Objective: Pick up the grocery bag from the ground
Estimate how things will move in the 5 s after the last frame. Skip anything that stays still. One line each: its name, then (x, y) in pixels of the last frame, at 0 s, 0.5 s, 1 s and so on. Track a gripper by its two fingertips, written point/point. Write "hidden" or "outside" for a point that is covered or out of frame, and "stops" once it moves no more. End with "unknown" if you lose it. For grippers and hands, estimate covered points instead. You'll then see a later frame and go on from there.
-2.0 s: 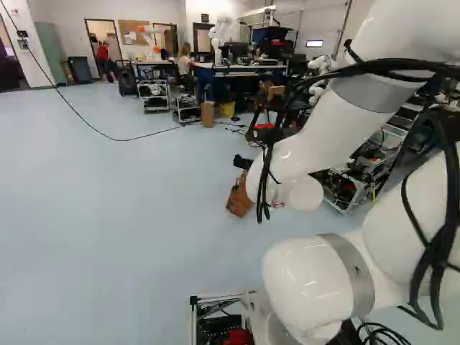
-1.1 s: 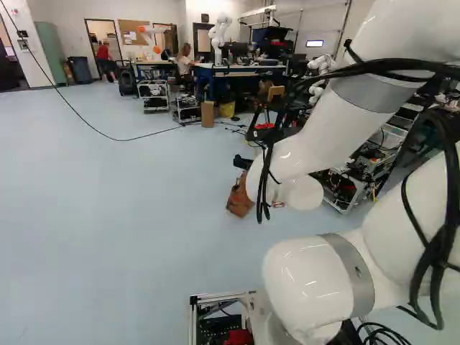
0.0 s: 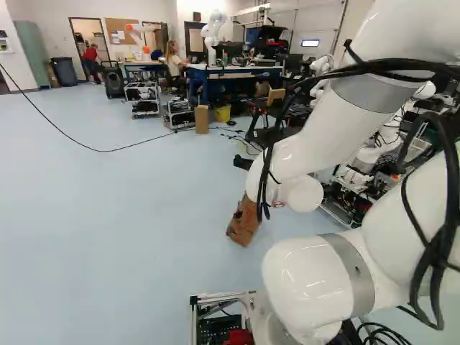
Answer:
brown paper grocery bag: (244, 219) (247, 235) (248, 242) stops
robot's right gripper: (237, 157)/(268, 156) (237, 157)/(268, 156) (236, 152)/(265, 151) (234, 154)/(262, 153) (233, 168)/(259, 167) (232, 178)/(257, 177) (230, 185)/(255, 185) (230, 194)/(255, 196) (230, 200)/(254, 205) (231, 202)/(253, 213) (231, 207)/(252, 218)

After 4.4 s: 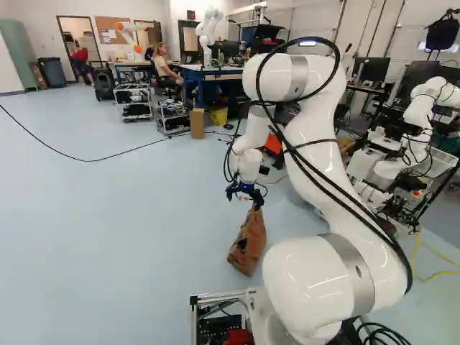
robot's right gripper: (230, 201)/(253, 211) (231, 205)/(252, 217) (230, 210)/(251, 221) (230, 214)/(251, 226) (230, 219)/(250, 230) (229, 223)/(249, 234) (229, 227)/(249, 238) (229, 231)/(248, 241) (236, 238)/(240, 240) (238, 237)/(239, 237) (238, 234)/(239, 235)

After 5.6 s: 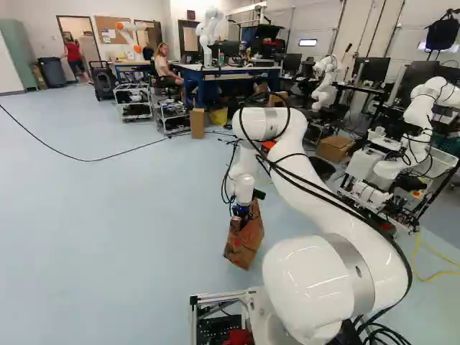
brown paper grocery bag: (244, 236) (245, 232) (246, 229) (246, 225) (247, 222) (248, 219) (249, 216) (251, 213) (253, 210) (254, 208) (255, 206)
robot's right gripper: (239, 230)/(240, 230) (239, 225)/(240, 226) (240, 222)/(241, 222) (241, 218)/(242, 219) (241, 215)/(243, 216) (242, 212)/(243, 213) (243, 209)/(245, 210) (245, 206)/(246, 206) (246, 203)/(247, 204) (248, 200)/(249, 201) (248, 199)/(249, 199)

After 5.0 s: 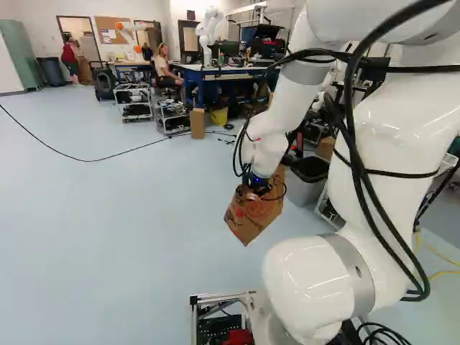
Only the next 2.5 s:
brown paper grocery bag: (255, 206) (257, 201) (258, 193) (259, 186) (255, 181) (254, 173)
robot's right gripper: (248, 199)/(249, 199) (249, 194)/(250, 195) (250, 186)/(251, 186) (251, 174)/(252, 174) (251, 164)/(252, 164) (251, 158)/(252, 158)

